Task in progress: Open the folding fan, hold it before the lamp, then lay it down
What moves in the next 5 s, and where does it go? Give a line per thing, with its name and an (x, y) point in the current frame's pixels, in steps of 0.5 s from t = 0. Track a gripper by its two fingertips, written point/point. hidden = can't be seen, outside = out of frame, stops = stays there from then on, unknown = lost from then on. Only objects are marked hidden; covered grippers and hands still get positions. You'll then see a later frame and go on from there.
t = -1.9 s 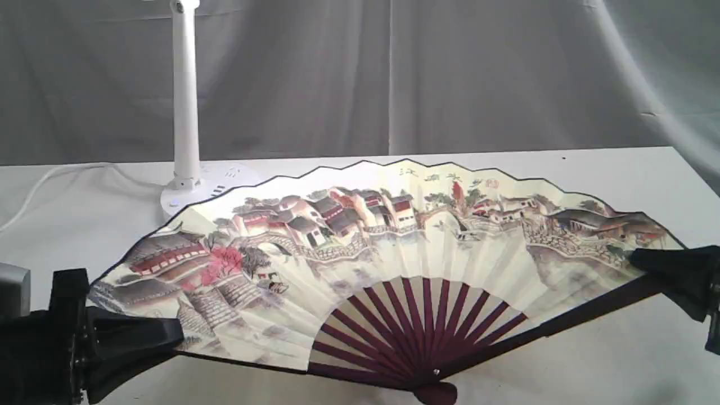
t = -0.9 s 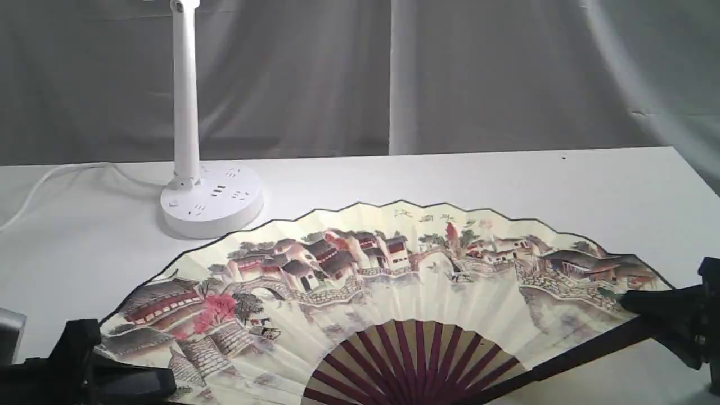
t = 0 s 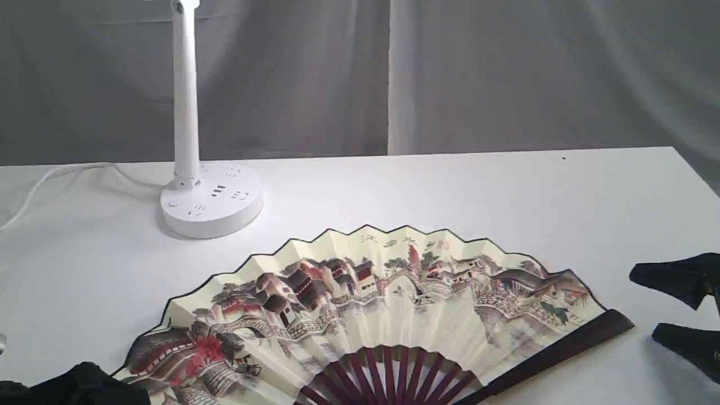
robot's left gripper: outside/(148, 394) (58, 402)/(123, 373) (19, 295)/(86, 300) (30, 287)/(92, 297) stops
robot's right gripper: (634, 276)/(655, 330) (642, 253)/(664, 304) (598, 219)/(601, 220) (594, 130)/(594, 130) (695, 19)/(695, 19) (588, 72)/(588, 72) (686, 101)/(686, 101) outside outside outside (600, 4)/(600, 4)

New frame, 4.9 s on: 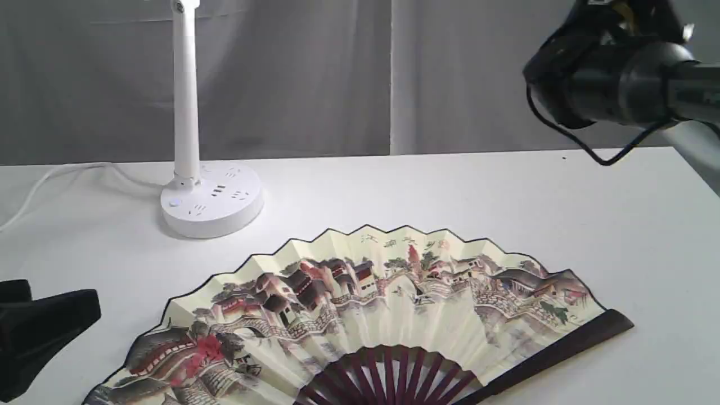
robot's left gripper: (30, 288)/(93, 300) (30, 288)/(93, 300) (30, 288)/(93, 300) (30, 288)/(93, 300) (31, 289)/(93, 300) (32, 289)/(94, 301) (32, 289)/(94, 301) (52, 291)/(104, 306) (61, 244)/(61, 244) outside (26, 307)/(26, 307)
robot's right gripper: outside (558, 36)/(558, 36) (628, 84)/(628, 84) (606, 98)/(606, 98) (653, 134)/(653, 134) outside outside outside outside outside outside

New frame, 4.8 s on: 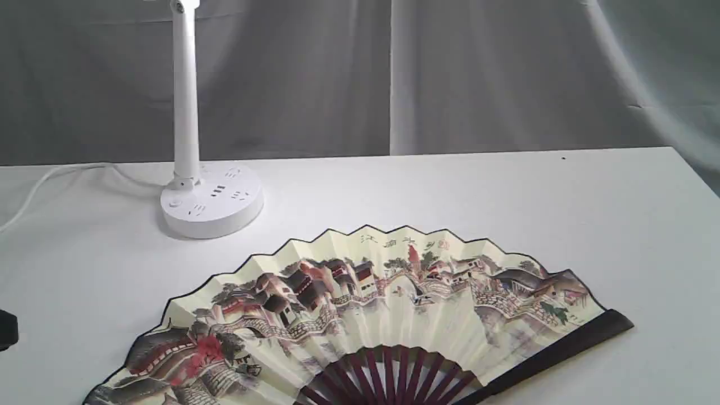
robot's left gripper: (13, 326)/(13, 326) (6, 253)/(6, 253) (27, 286)/(27, 286) outside outside outside outside outside outside stops

